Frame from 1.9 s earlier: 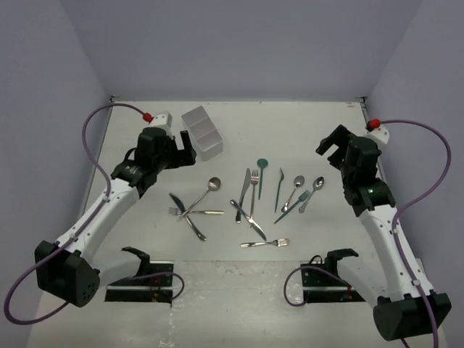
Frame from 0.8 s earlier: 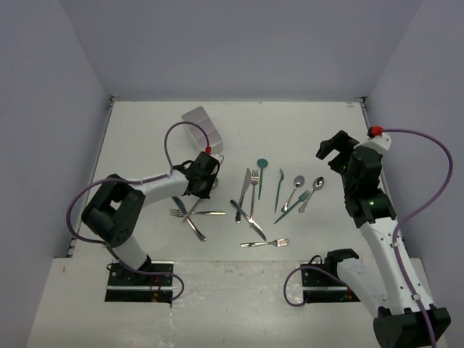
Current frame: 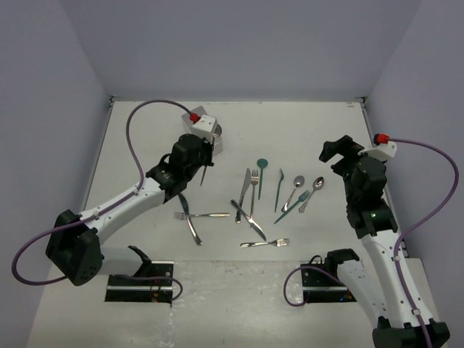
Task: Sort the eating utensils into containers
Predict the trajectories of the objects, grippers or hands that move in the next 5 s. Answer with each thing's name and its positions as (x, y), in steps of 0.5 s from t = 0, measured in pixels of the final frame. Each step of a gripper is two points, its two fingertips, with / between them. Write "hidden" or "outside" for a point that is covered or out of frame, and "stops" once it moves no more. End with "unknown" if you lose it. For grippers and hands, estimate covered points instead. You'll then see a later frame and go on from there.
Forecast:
large silver soup spoon: (211, 151) (192, 84) (196, 89) (198, 95) (204, 112) stops
ornate silver teaspoon: (312, 193) (312, 193) (312, 193) (312, 193) (312, 193) (312, 193) (312, 193) (312, 193) (318, 197) (322, 193) (292, 161)
robot's left gripper: (212, 145)/(212, 145) (195, 79)/(195, 79) (199, 82)/(199, 82) (200, 94)/(200, 94) (185, 89)/(209, 95) (181, 96)/(206, 99) (181, 131)/(204, 132) (178, 130)/(202, 131) (177, 130)/(201, 132) (176, 124)/(201, 127) (229, 133)/(247, 145)
robot's right gripper: (327, 142)/(351, 154) (327, 140)/(352, 152) (329, 138)/(354, 150) (328, 136)/(354, 147) (328, 138)/(353, 151) (320, 163)/(341, 178) (308, 182)/(328, 197) (308, 190)/(324, 202) (318, 198)/(321, 200) (322, 196)/(322, 196) (294, 156)/(294, 156)

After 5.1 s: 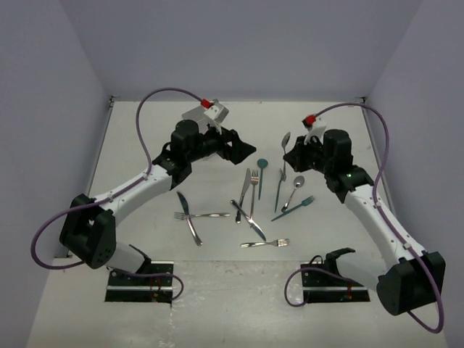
ornate silver teaspoon: (285, 154) (259, 149) (256, 149) (223, 117) (198, 100) (197, 107) hidden (200, 114) hidden (200, 114) (200, 114)
plain silver teaspoon: (294, 191) (294, 191) (294, 191) (294, 191) (294, 191) (294, 191) (293, 191) (290, 191) (288, 179) (276, 163) (265, 158)
robot's left gripper: (239, 136)/(255, 147) (253, 137)/(267, 144) (263, 142)/(263, 142) (229, 107)/(229, 107) (205, 91)/(205, 91) (201, 95)/(204, 97) (193, 91)/(211, 103) (171, 75)/(195, 79) (185, 97)/(206, 101) (247, 137)/(261, 146) (255, 143)/(270, 147)
robot's right gripper: (285, 156)/(285, 156) (259, 154)/(259, 154) (257, 153)/(257, 153) (251, 149)/(271, 145) (277, 148)/(298, 153) (287, 163)/(308, 174) (285, 180)/(305, 191) (287, 189)/(294, 192) (293, 182)/(293, 182) (274, 165)/(274, 165) (264, 159)/(264, 159)

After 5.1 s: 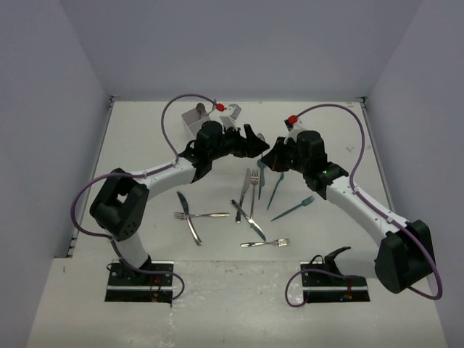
plain silver teaspoon: (262, 157) (251, 144) (222, 112) (196, 97) (197, 108) (199, 115) hidden (199, 115) stops
robot's left gripper: (255, 144)/(269, 146) (265, 144)/(265, 144) (211, 101)/(211, 101) (204, 89)/(204, 89) (203, 101)/(204, 102) (189, 82)/(206, 100) (188, 97)/(210, 108) (189, 114)/(211, 125) (186, 116)/(208, 127) (179, 115)/(203, 125) (198, 121)/(218, 132)
robot's right gripper: (262, 159)/(262, 159) (259, 153)/(259, 153) (252, 149)/(273, 149) (260, 151)/(282, 154) (263, 157)/(285, 161) (263, 160)/(285, 165) (257, 166)/(277, 171) (257, 164)/(270, 168) (261, 169)/(268, 171) (265, 173)/(266, 173) (264, 161)/(264, 161)

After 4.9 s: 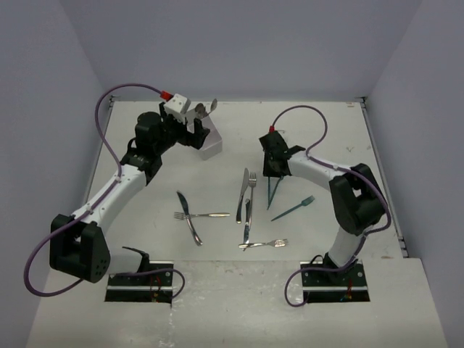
teal plastic spoon: (269, 177) (252, 152) (247, 146) (248, 131) (245, 130) (242, 134) (205, 103) (201, 96) (198, 105) (198, 112) (199, 114)
robot's left gripper: (187, 118)/(209, 129) (235, 137)/(250, 145) (236, 136)/(252, 137) (241, 148)/(252, 157) (247, 142)/(255, 150) (250, 139)/(250, 139) (211, 106)/(211, 106) (204, 98)/(204, 98) (201, 102)/(202, 103) (183, 89)/(203, 102) (166, 95)/(190, 100)
robot's right gripper: (269, 174)/(270, 174) (249, 142)/(249, 142) (246, 141)/(247, 141) (249, 125)/(250, 125) (244, 129)/(244, 129) (242, 133)/(248, 132) (245, 96)/(266, 96) (259, 116)/(280, 119) (268, 122)/(290, 127) (275, 137)/(297, 145) (270, 167)/(292, 175)

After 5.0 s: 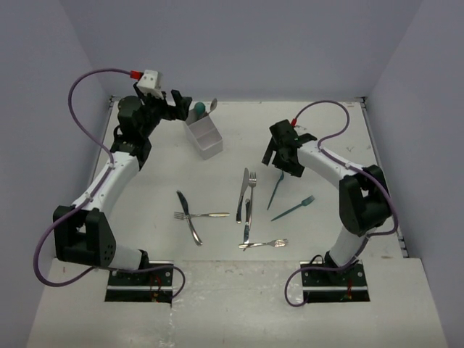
teal plastic fork: (276, 188) (276, 188) (275, 186) (263, 150) (251, 137) (246, 130) (221, 114) (210, 109) (210, 117) (213, 126) (214, 127)
robot's left gripper: (166, 92)/(191, 98) (166, 108)/(189, 110) (175, 110)/(197, 116) (237, 144)/(248, 158) (246, 141)/(253, 149) (250, 140)/(251, 140) (216, 109)/(216, 109) (214, 111)/(214, 111) (212, 121)/(212, 122) (204, 115)/(216, 132) (192, 86)/(210, 105)
robot's right gripper: (270, 164)/(292, 173) (274, 181)/(286, 186) (277, 181)/(277, 181) (260, 140)/(261, 140) (249, 135)/(250, 135) (241, 131)/(254, 133) (263, 107)/(284, 110) (272, 120)/(294, 123) (272, 121)/(295, 125) (280, 129)/(304, 136) (288, 194)/(309, 210)

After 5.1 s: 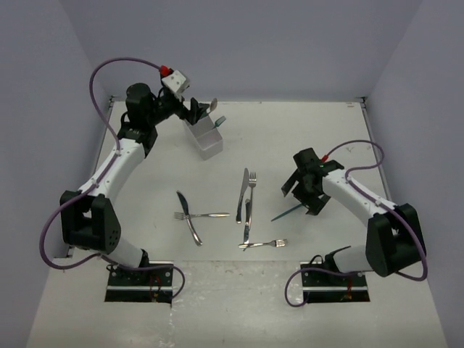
teal plastic fork: (295, 207) (295, 207) (292, 203) (272, 150) (254, 131) (248, 132) (243, 127) (224, 111) (219, 112) (215, 119) (212, 124)
robot's left gripper: (190, 86)/(209, 104) (181, 104)/(202, 117) (174, 103)/(197, 116) (224, 130)/(235, 145) (247, 140)/(250, 155) (252, 145)/(252, 145) (248, 136)/(248, 136) (226, 114)/(226, 114) (217, 116)/(217, 116) (209, 122)/(213, 128) (205, 110)/(216, 129)
robot's right gripper: (287, 196)/(307, 212) (290, 205)/(298, 212) (294, 207)/(294, 207) (269, 149)/(269, 149) (253, 133)/(253, 133) (248, 138)/(248, 137) (237, 124)/(258, 123) (270, 113)/(291, 120) (278, 122)/(300, 130) (280, 124)/(303, 133) (283, 134)/(305, 144)

